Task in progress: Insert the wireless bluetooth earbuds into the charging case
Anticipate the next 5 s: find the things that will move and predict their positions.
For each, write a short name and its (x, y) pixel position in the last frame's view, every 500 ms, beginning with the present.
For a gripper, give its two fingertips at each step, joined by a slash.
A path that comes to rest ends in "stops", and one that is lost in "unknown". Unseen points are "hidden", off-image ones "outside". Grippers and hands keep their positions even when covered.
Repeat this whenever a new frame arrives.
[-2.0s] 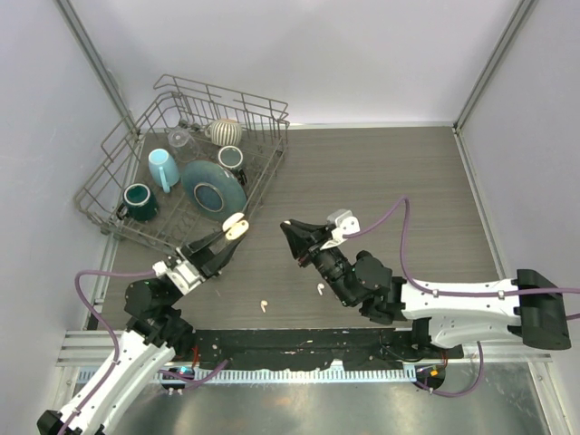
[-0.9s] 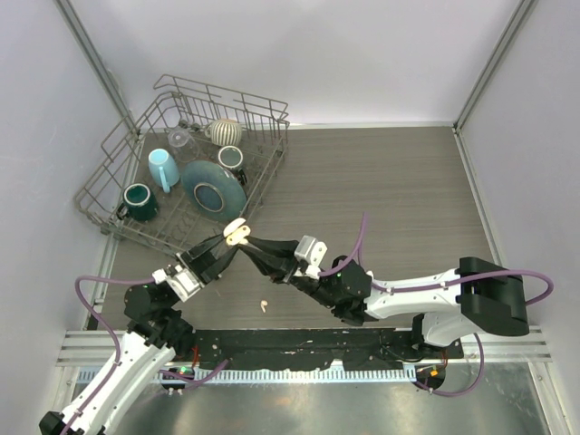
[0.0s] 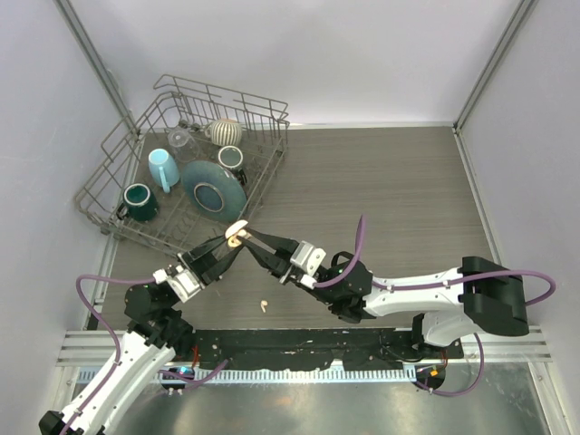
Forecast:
robot's right gripper: (239, 235)/(243, 229) (239, 233)/(243, 228) (240, 232)/(244, 227) (244, 229)/(248, 223) (245, 226)/(249, 221) (245, 224)/(249, 219) (244, 226)/(248, 221) (242, 223)/(246, 217) (242, 222)/(246, 217) (240, 225)/(244, 220) (236, 229)/(242, 219)

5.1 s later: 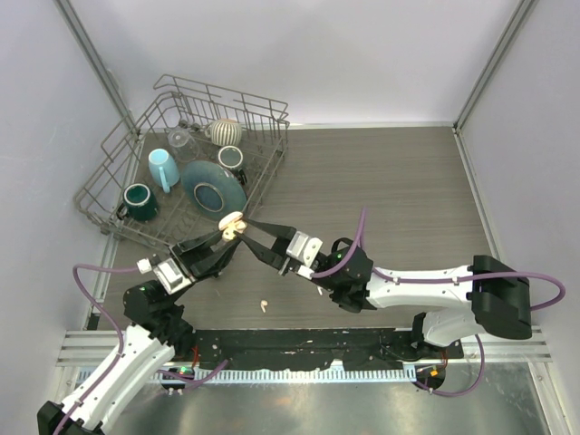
beige charging case: (232, 226) (233, 226) (230, 226) (224, 228) (219, 226) (213, 223) (210, 222) stops
beige earbud: (239, 227) (239, 227) (237, 227) (230, 228) (225, 226) (219, 223) (216, 222) stops
robot's left gripper: (237, 224)/(243, 232) (237, 224)/(243, 232) (235, 225)/(241, 232) (228, 226)/(235, 233) (220, 224)/(228, 231) (216, 222)/(224, 228) (211, 221)/(219, 226) stops
robot's right gripper: (234, 232)/(241, 220) (229, 243)/(244, 214) (269, 212)/(294, 187) (291, 225)/(309, 218) (271, 282)/(288, 279) (258, 287)/(275, 288) (263, 297)/(280, 298) (262, 299)/(277, 300) (260, 296)/(274, 298) (260, 301)/(271, 302) (261, 301)/(269, 302)

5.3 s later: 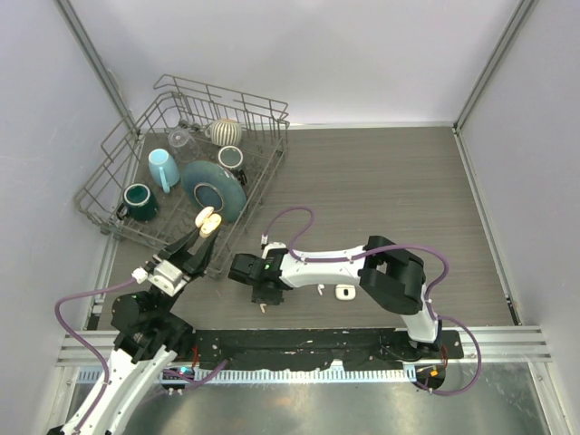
beige charging case: (208, 221) (208, 221) (210, 220) (217, 218) (228, 221) (232, 228) stops
beige earbud: (215, 221) (215, 221) (217, 220) (223, 218) (234, 221) (238, 228) hidden hidden hidden hidden hidden
beige earbud: (264, 305) (264, 305) (280, 286) (294, 246) (285, 213) (264, 217) (251, 222) (242, 227) (234, 230) (232, 231) (230, 232)
robot's left gripper: (210, 220)/(218, 226) (210, 220)/(218, 226) (211, 220)/(219, 225) (218, 217)/(226, 222) (229, 219)/(236, 226) (236, 226)/(242, 234) stops
robot's right gripper: (262, 302)/(269, 302) (264, 300)/(270, 300) (281, 278)/(287, 279) (296, 238)/(301, 239) (290, 208)/(294, 206) (265, 214)/(268, 210) (247, 225)/(249, 221) (238, 229)/(241, 225) (234, 228)/(237, 224) (232, 231)/(235, 226) (230, 232)/(234, 227)

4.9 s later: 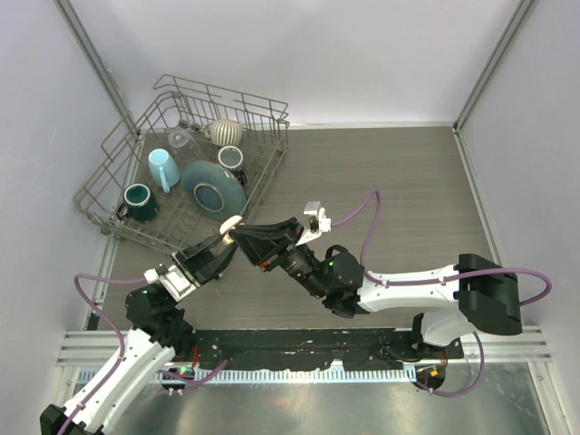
beige charging case: (232, 229) (230, 229) (229, 229) (229, 227) (229, 227) (232, 227) (240, 228) (255, 231) (270, 237) (273, 241) (279, 242)
beige earbud: hidden hidden hidden hidden hidden (238, 227) (246, 228) (261, 233) (275, 239) hidden hidden
beige earbud: (230, 232) (228, 233) (226, 233) (226, 234) (227, 235) (229, 235) (237, 235) (251, 237) (264, 242) hidden hidden
robot's left gripper: (236, 228)/(242, 235) (234, 228)/(240, 236) (234, 227)/(240, 235) (233, 227)/(240, 234) (233, 226)/(240, 234) (232, 226)/(239, 233) (242, 226)/(248, 234) (257, 230)/(261, 238) (271, 238)/(273, 247) (274, 240)/(276, 248) (280, 240)/(281, 249)
robot's right gripper: (231, 231)/(234, 227) (229, 233)/(233, 228) (229, 231)/(233, 227) (226, 236)/(235, 226) (224, 239)/(237, 222) (237, 231)/(250, 213) (260, 208)/(284, 201) (295, 188)/(325, 187) (278, 205)/(306, 198) (270, 218)/(295, 208) (284, 236)/(306, 228)

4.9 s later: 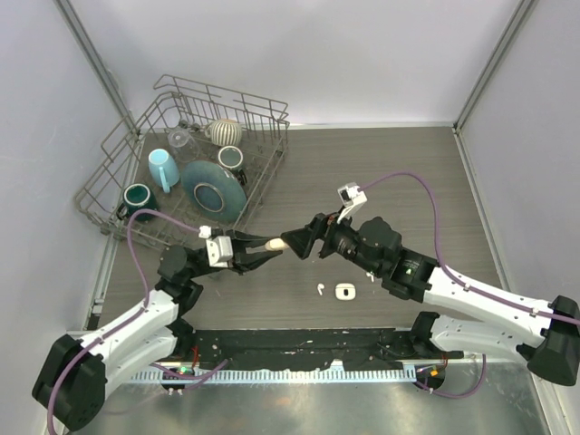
beige charging case: (276, 244) (299, 230) (322, 242) stops
robot's left gripper: (279, 240)/(281, 249) (300, 229)/(302, 237) (319, 244)/(323, 247) (325, 252)/(330, 253) (320, 245)/(334, 245) (311, 236)/(333, 238) (325, 212)/(346, 221) (322, 190)/(339, 201) (304, 176)/(322, 195) (282, 175)/(303, 198) (274, 184)/(297, 207)
robot's right gripper: (283, 235)/(305, 227) (333, 219)/(360, 226) (357, 216)/(384, 228) (366, 217)/(394, 230) (368, 218)/(395, 230) (369, 223)/(397, 235) (386, 230)/(413, 236) (354, 236)/(386, 220) (357, 246)/(382, 220) (357, 264)/(375, 233) (352, 285)/(357, 254)

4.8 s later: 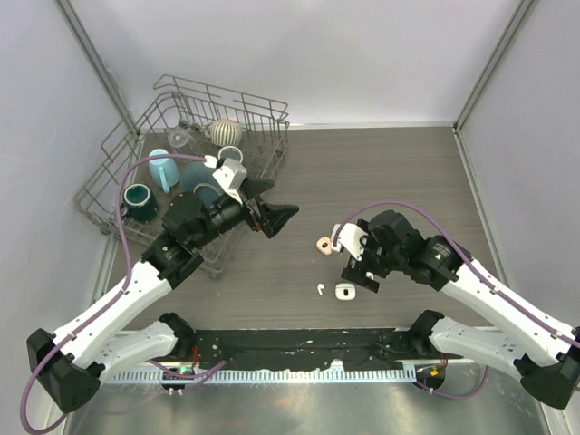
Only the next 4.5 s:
white charging case: (345, 292) hidden hidden hidden hidden hidden hidden hidden (328, 237) (329, 234)
robot's left gripper: (275, 183)/(298, 206) (270, 184)/(295, 208) (263, 184)/(289, 208) (260, 183)/(286, 206) (257, 183)/(284, 206) (255, 183)/(282, 205) (247, 181)/(276, 197) (266, 188)/(290, 202) (303, 218)/(317, 234) (316, 223)/(329, 238)
robot's right gripper: (356, 278)/(366, 245) (346, 296)/(348, 268) (346, 301)/(347, 274) (346, 298)/(347, 273) (346, 301)/(347, 277) (345, 301)/(346, 285) (340, 281)/(344, 265) (329, 254)/(337, 237) (324, 246)/(333, 228) (323, 245)/(332, 227)

